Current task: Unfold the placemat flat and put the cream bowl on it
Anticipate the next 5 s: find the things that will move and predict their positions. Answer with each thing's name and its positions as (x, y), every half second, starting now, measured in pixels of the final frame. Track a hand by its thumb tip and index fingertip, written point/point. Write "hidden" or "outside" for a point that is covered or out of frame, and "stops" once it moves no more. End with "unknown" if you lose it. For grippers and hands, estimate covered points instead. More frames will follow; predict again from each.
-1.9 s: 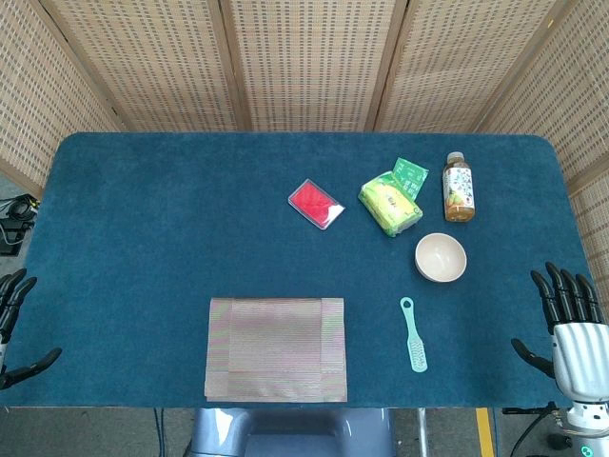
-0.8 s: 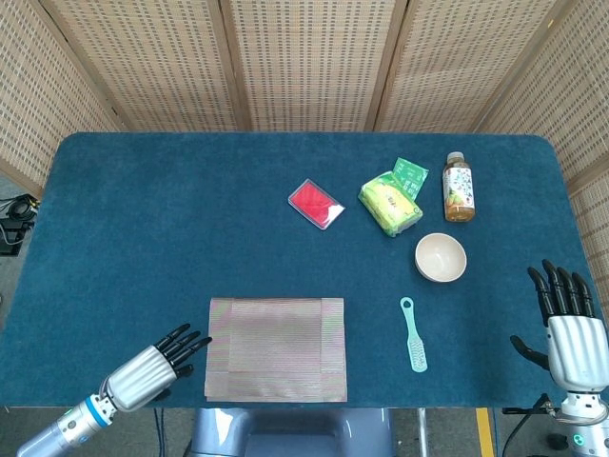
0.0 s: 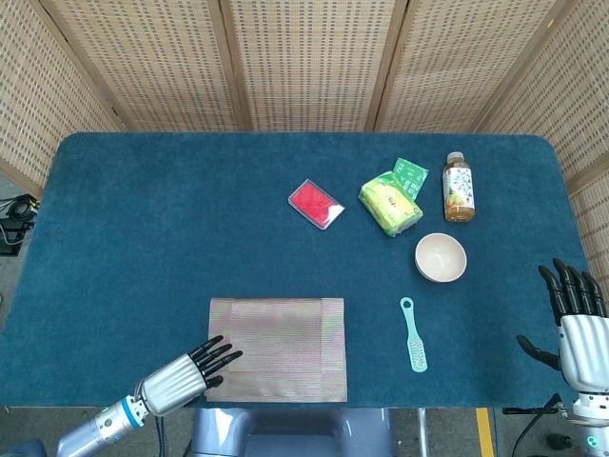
woven beige placemat: (276, 349) (277, 349) (278, 348) (279, 347) (280, 345) (279, 343) (279, 308) stops
left robot hand: (215, 382)/(223, 379) (219, 382)/(228, 378) (221, 381)/(231, 376) (222, 380)/(233, 376) (226, 368)/(237, 361) (230, 307)/(241, 298) (212, 229)/(220, 220) (205, 228)/(207, 174) (159, 229)/(151, 160) (111, 260)/(93, 187) (93, 281)/(73, 209)
right robot hand: (518, 336)/(539, 267) (519, 335)/(543, 265) (520, 335)/(543, 265) (520, 336)/(543, 265) (519, 337)/(541, 266) (519, 333)/(542, 263) (521, 326)/(541, 256) (517, 326)/(536, 257) (486, 341)/(474, 279) (425, 360)/(398, 325) (367, 377)/(347, 365)

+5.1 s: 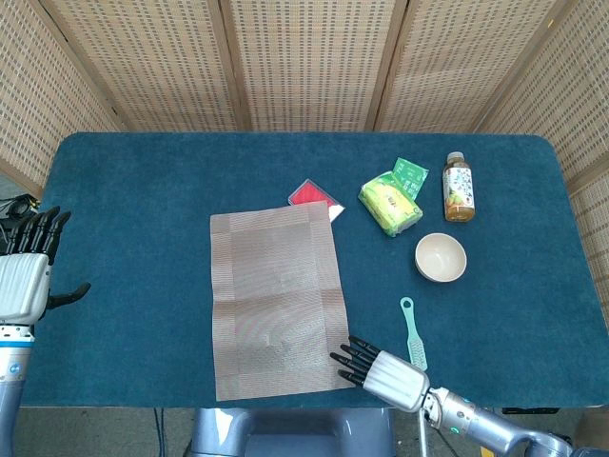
woven beige placemat: (279, 303) (279, 303) (278, 302) (276, 299) (281, 306) (294, 319) (310, 298) (324, 272) stops
left robot hand: (90, 285)/(70, 212) (94, 286)/(76, 214) (95, 287)/(78, 214) (97, 287)/(81, 215) (98, 287)/(82, 216) (99, 289)/(84, 217) (102, 289)/(89, 218) (104, 290)/(92, 220) (121, 290)/(121, 222) (167, 280)/(189, 228) (214, 279)/(241, 249)
right robot hand: (356, 380)/(338, 372) (336, 378)/(318, 372) (325, 373)/(309, 368) (321, 364)/(310, 359) (323, 367)/(315, 361) (344, 369)/(336, 363) (377, 293)/(368, 290) (410, 213)/(366, 215) (451, 227)/(421, 179) (489, 280)/(489, 216) (489, 290)/(501, 226)

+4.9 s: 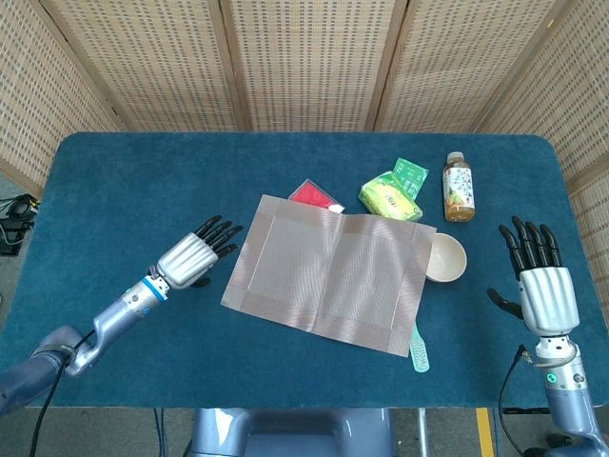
woven beige placemat: (328, 274) (328, 274) (328, 274) (336, 276) (340, 277) (341, 277) (342, 278) (333, 283) (308, 294) (288, 305) (276, 312)
left robot hand: (209, 280)/(237, 247) (230, 278)/(254, 259) (237, 276)/(257, 261) (246, 274)/(262, 265) (251, 275)/(264, 268) (252, 276)/(261, 271) (250, 279)/(257, 273) (240, 291)/(249, 284) (219, 315)/(227, 308) (201, 336)/(209, 329) (189, 348)/(198, 340)
right robot hand: (488, 290)/(500, 226) (490, 291)/(503, 227) (488, 291)/(503, 227) (486, 292)/(500, 228) (485, 293)/(499, 228) (484, 294)/(498, 229) (482, 295)/(496, 231) (481, 297)/(496, 232) stops

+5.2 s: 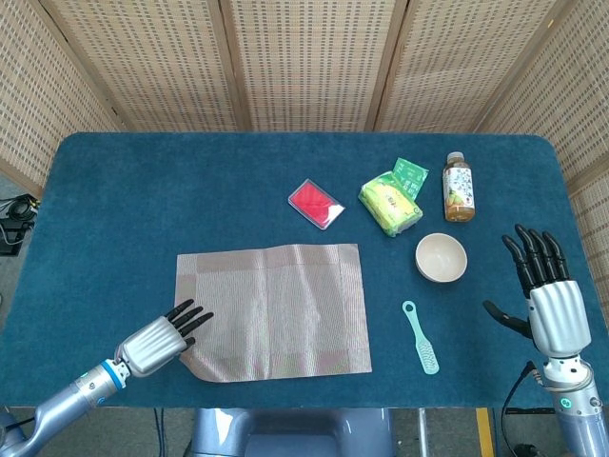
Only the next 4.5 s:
cream bowl: (441, 257) (441, 257) (441, 257) (441, 257) (439, 256) (420, 257) (381, 265) (306, 290) (270, 312) (271, 318)
left robot hand: (186, 349)/(194, 342) (181, 346)/(196, 330) (147, 312)/(166, 250) (119, 278)/(111, 208) (115, 276)/(106, 204) stops
right robot hand: (483, 302)/(502, 236) (483, 302)/(501, 236) (477, 304)/(486, 237) (455, 304)/(450, 244) (439, 293)/(430, 258) (423, 288)/(419, 274) (390, 296)/(385, 285) (321, 313)/(313, 304) (284, 330)/(273, 321) (284, 334)/(272, 326)

